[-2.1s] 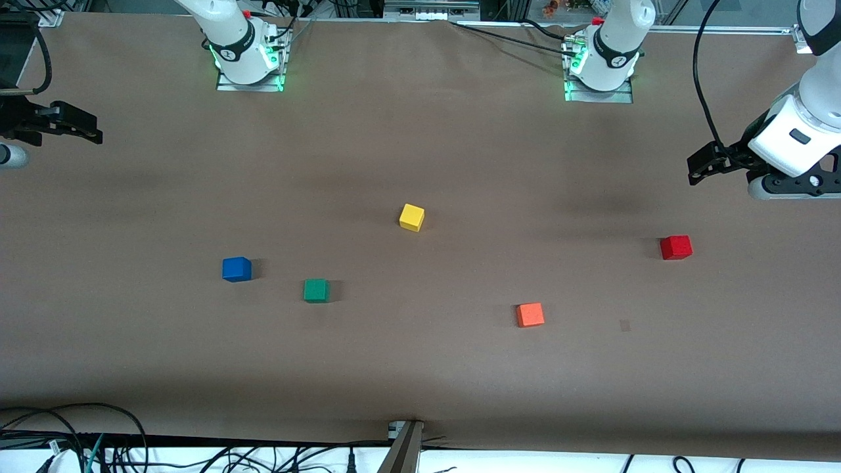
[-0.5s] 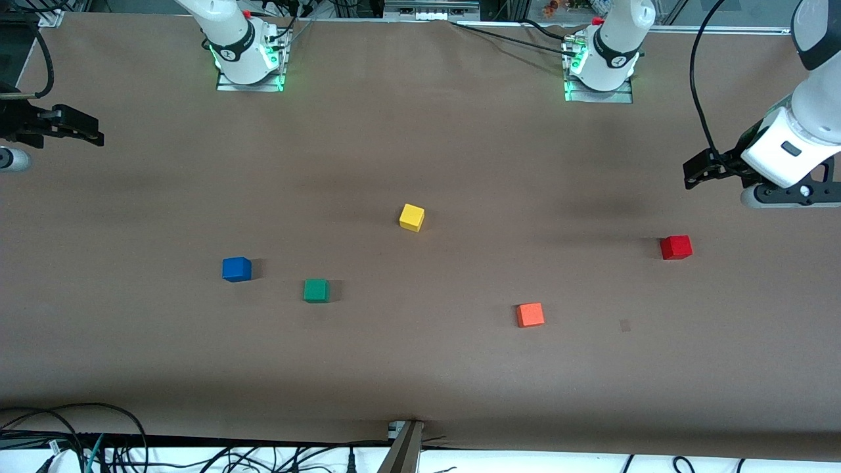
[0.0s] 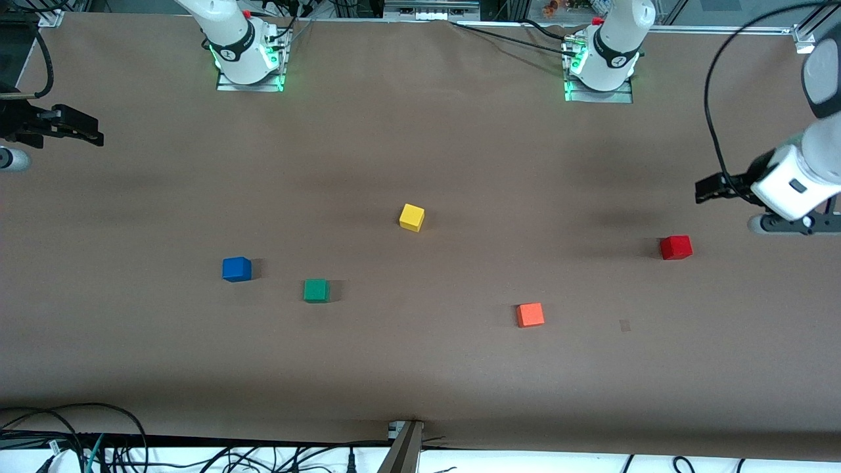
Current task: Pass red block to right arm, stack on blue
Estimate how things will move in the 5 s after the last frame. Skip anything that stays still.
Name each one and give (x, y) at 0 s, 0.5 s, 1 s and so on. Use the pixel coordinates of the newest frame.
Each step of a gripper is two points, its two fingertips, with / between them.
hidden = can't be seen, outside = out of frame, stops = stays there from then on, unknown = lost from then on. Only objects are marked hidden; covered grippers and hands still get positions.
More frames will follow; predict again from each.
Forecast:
red block: (675, 247) (675, 247) (675, 247) (675, 247) (675, 247) (675, 248) (671, 258) (623, 261) (576, 262) (517, 252) (449, 238)
robot's left gripper: (700, 199)/(749, 200) (709, 241)/(752, 241) (678, 249)/(715, 249) (668, 250)/(703, 252) (662, 248)/(693, 250) (662, 250)/(681, 251) (655, 255)/(675, 262) (618, 256)/(633, 271) (562, 255)/(571, 275) (514, 248)/(518, 272) (444, 235)/(447, 261)
robot's right gripper: (44, 142)/(99, 141) (44, 143)/(99, 141) (44, 143)/(99, 142) (44, 144)/(99, 142) (44, 144)/(99, 142) (44, 144)/(99, 142) (42, 145)/(97, 144) (57, 155)/(109, 153) (102, 165)/(145, 158) (171, 179)/(200, 169) (236, 199)/(248, 188)

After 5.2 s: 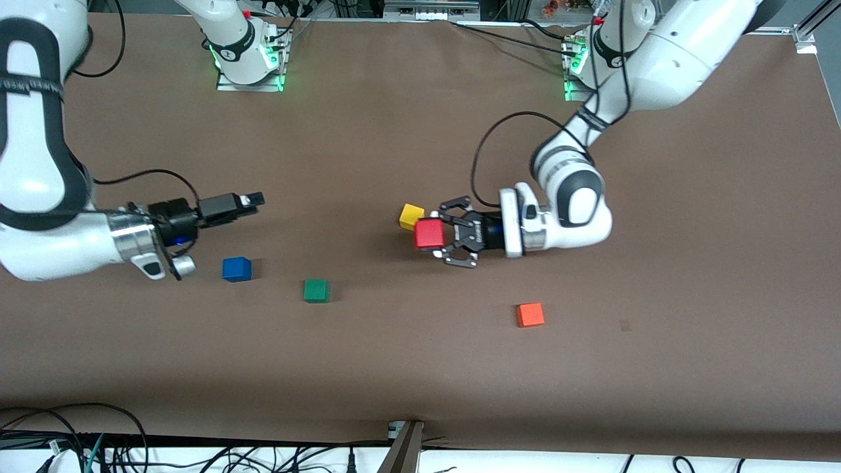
red block: (428, 234) (407, 232) (385, 230) (385, 233) (386, 236) (387, 237) (383, 242) (346, 254) (285, 264) (242, 268) (229, 266)
robot's left gripper: (420, 224)/(422, 250) (377, 214)/(381, 239) (373, 221)/(378, 247) (373, 226)/(378, 251) (374, 228)/(380, 253) (375, 230)/(381, 255) (373, 223)/(382, 259) (375, 219)/(386, 262) (421, 240)/(428, 284) (470, 244)/(472, 285) (550, 241)/(552, 275)
robot's right gripper: (255, 206)/(262, 197) (308, 222)/(308, 216) (342, 228)/(347, 222) (362, 233)/(369, 227) (378, 235)/(386, 230) (390, 237)/(397, 233) (388, 239)/(395, 235) (353, 254)/(363, 249) (284, 264)/(300, 257) (227, 272)/(248, 265) (222, 268)/(245, 265)

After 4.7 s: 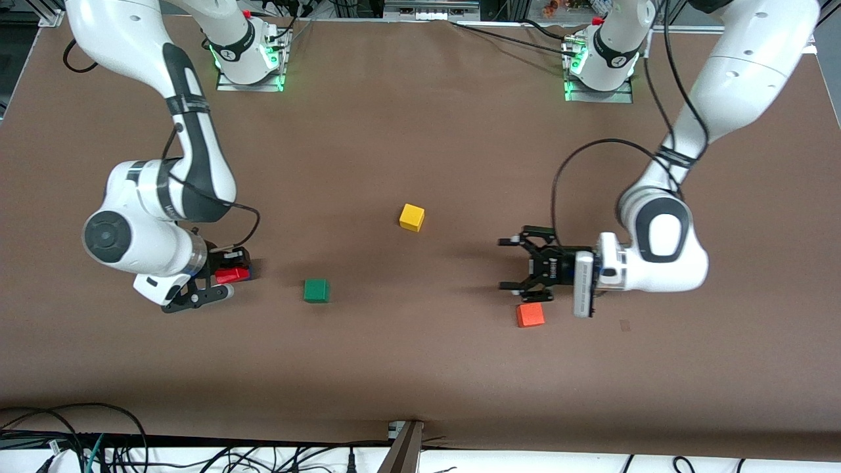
robot's left gripper: (498, 243)/(498, 283) (571, 237)/(575, 270) (619, 213)/(640, 242) (668, 161)/(715, 178) (696, 157)/(750, 166) (697, 160)/(751, 168) (693, 164)/(746, 173) (687, 167)/(739, 176) stops
robot's right gripper: (221, 271)/(243, 265) (219, 265)/(242, 262) (212, 261)/(234, 259) (213, 263)/(236, 261) (215, 264)/(237, 261) (216, 264)/(238, 262) (207, 264)/(243, 260) (203, 265)/(240, 261) (176, 255)/(216, 252) (132, 224)/(178, 221) (92, 193)/(142, 190)

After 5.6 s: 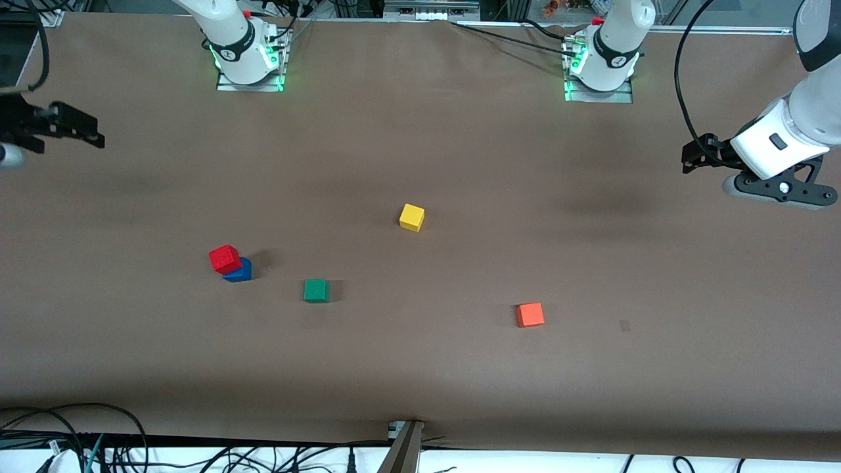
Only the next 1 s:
robot's right gripper: (46, 149)/(101, 144) (54, 126)/(108, 120) (57, 132)/(111, 126)

